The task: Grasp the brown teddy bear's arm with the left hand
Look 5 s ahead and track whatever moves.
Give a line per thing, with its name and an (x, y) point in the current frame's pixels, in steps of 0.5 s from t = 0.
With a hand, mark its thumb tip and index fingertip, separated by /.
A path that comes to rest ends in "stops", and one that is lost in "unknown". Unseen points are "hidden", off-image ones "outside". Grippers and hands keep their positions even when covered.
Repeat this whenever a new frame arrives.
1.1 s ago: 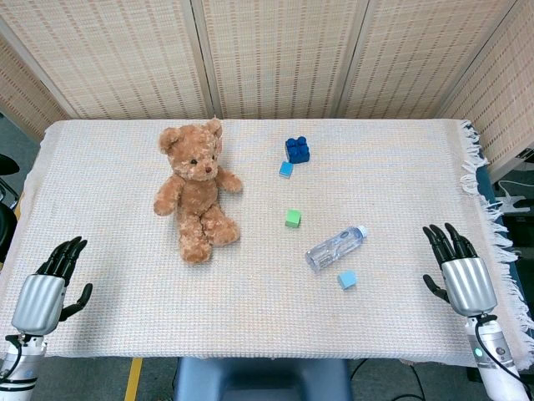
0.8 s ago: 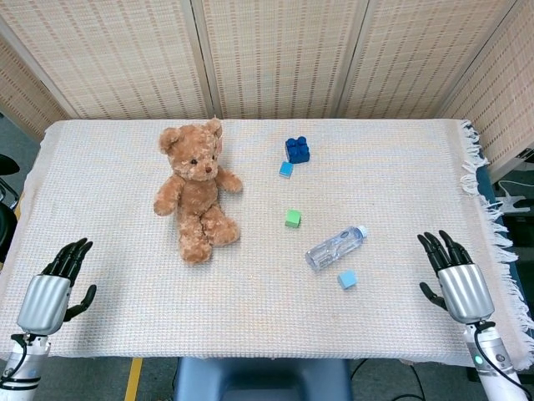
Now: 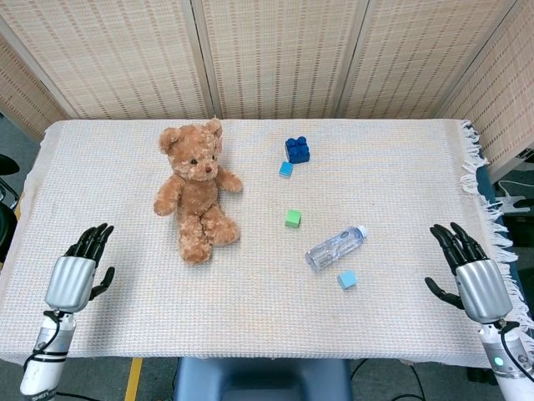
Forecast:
left robot hand: (113, 268)/(113, 226) (147, 239)/(147, 199) (164, 230)/(158, 190) (174, 228)/(165, 190) (182, 221)/(172, 187) (182, 213)/(170, 182) (178, 210)/(169, 183) (179, 209)/(172, 184) (180, 210)/(173, 187) (181, 212)/(174, 190) (181, 213)/(175, 192)
right robot hand: (426, 279)/(431, 228) (425, 282)/(428, 230) (423, 281)/(431, 229) (420, 282)/(426, 231) (418, 282)/(423, 230) stops

